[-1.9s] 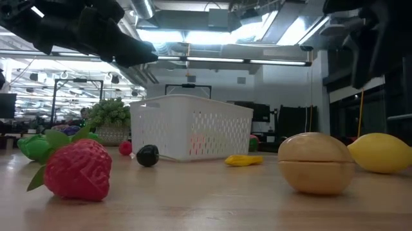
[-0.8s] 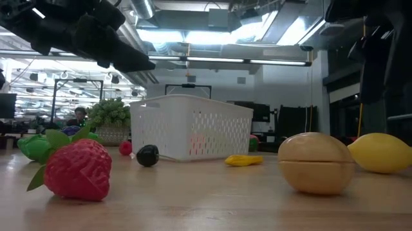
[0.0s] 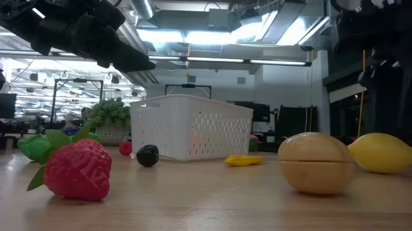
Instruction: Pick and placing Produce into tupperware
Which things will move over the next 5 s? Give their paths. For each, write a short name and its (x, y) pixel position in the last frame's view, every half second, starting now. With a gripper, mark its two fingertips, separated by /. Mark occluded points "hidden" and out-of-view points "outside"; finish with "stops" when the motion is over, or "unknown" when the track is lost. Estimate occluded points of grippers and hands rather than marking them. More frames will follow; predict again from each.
yellow lemon: (382, 153) (382, 153) (381, 153) (376, 148) (355, 126) (298, 53) (284, 37) (278, 37) (250, 43) (213, 52) (203, 61)
robot's left gripper: (155, 66)/(148, 60) (155, 66)/(148, 60) (155, 66)/(148, 60) (155, 66)/(148, 60) (155, 66)/(148, 59) (154, 62)/(144, 53) (154, 59)/(144, 51) (151, 50)/(134, 39) (152, 49)/(136, 40) (152, 49)/(136, 40) (151, 54)/(134, 44)
robot's right gripper: (402, 133)/(378, 136) (387, 157)/(367, 154) (386, 179)/(365, 169) (382, 176)/(369, 170) (351, 141)/(342, 143) (289, 61)/(286, 69) (271, 37)/(266, 49) (269, 31)/(261, 43) (241, 44)/(238, 54) (196, 50)/(196, 58) (192, 65)/(192, 72)

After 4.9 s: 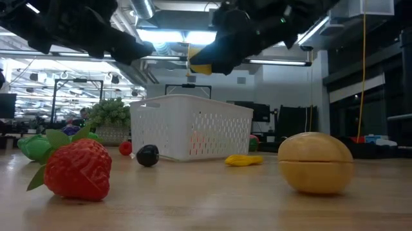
yellow lemon: (202, 60) (205, 65) (208, 85) (211, 106) (212, 128) (211, 141) stops
robot's left gripper: (151, 52)/(135, 43) (150, 54)/(134, 45) (150, 55)/(134, 45) (150, 56)/(133, 46) (150, 56)/(133, 46) (150, 56)/(133, 46) (150, 59)/(135, 48) (147, 82)/(143, 76) (106, 79)/(108, 73) (77, 90)/(83, 87) (76, 94)/(81, 93)
robot's right gripper: (191, 63)/(191, 70) (200, 71)/(199, 78) (209, 84)/(206, 90) (213, 120)/(209, 123) (213, 118)/(207, 123) (212, 114)/(206, 120) (208, 67)/(201, 76) (220, 51)/(212, 57) (227, 49)/(222, 54) (226, 53)/(223, 57) (227, 58)/(223, 62)

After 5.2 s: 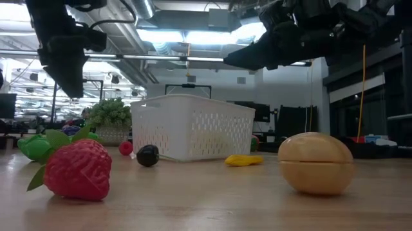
purple grape bunch: (68, 139) (68, 139) (68, 139) (68, 139) (68, 139) (68, 139) (70, 135) (73, 132) (75, 128) (108, 74) (137, 31)
robot's left gripper: (73, 99)/(79, 99) (61, 110)/(68, 113) (61, 116)/(63, 119) (65, 125)/(70, 130) (62, 144)/(70, 149) (65, 143)/(75, 149) (66, 143)/(74, 148) (68, 144)/(74, 147) (86, 129)/(90, 129) (126, 75)/(126, 70) (147, 29)/(141, 21)
robot's right gripper: (228, 59)/(223, 62) (228, 60)/(224, 63) (228, 60)/(224, 63) (228, 59)/(224, 63) (227, 58)/(223, 62) (227, 58)/(223, 62) (227, 58)/(223, 63) (227, 58)/(223, 63) (227, 58)/(223, 63) (237, 47)/(233, 55) (267, 45)/(258, 54)

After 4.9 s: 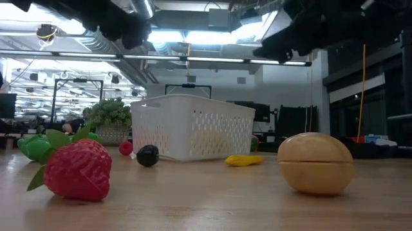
purple grape bunch: (135, 31) (143, 30) (152, 36) (173, 54) (192, 71) (185, 80) (190, 82) (180, 132) (179, 136) (179, 140) (179, 141)
robot's left gripper: (146, 33)/(140, 26) (158, 27)/(150, 19) (162, 35)/(155, 27) (184, 56)/(180, 50) (201, 74)/(199, 67) (192, 86)/(190, 81) (199, 89)/(196, 85) (199, 121)/(197, 118) (197, 125)/(195, 122) stops
robot's right gripper: (262, 45)/(253, 54) (274, 43)/(264, 52) (274, 43)/(264, 52) (274, 43)/(264, 53) (275, 50)/(266, 60) (277, 54)/(267, 64) stops

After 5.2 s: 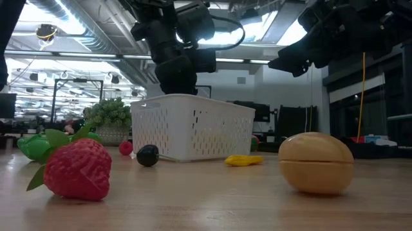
robot's left gripper: (197, 125)/(196, 122) (206, 108)/(202, 106) (202, 72)/(198, 65) (179, 64)/(176, 57) (173, 66)/(169, 58) (172, 67)/(167, 60) (171, 69)/(169, 63) (169, 71)/(167, 65) stops
robot's right gripper: (277, 56)/(267, 66) (277, 56)/(267, 66) (277, 56)/(268, 66) (277, 55)/(267, 66) (271, 57)/(265, 67) (271, 58)/(266, 68) (272, 57)/(265, 68) (255, 60)/(260, 71) (239, 90)/(250, 98) (235, 99)/(245, 105) (242, 120)/(255, 124)

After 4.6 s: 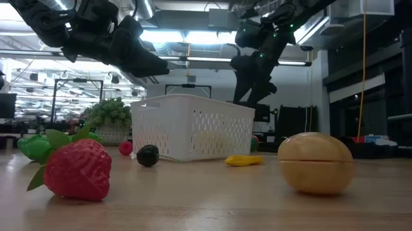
red and green watermelon piece: (250, 143) (250, 143) (250, 143) (250, 143) (250, 143) (250, 143) hidden hidden hidden (248, 64) (251, 52)
robot's right gripper: (235, 102)/(246, 109) (243, 123)/(256, 127) (244, 137)/(257, 139) (241, 141)/(255, 143) (243, 141)/(254, 143) (243, 141)/(253, 143) (244, 141)/(252, 143) (239, 114)/(246, 117) (235, 87)/(239, 91) (246, 58)/(245, 65) (251, 45)/(246, 53)

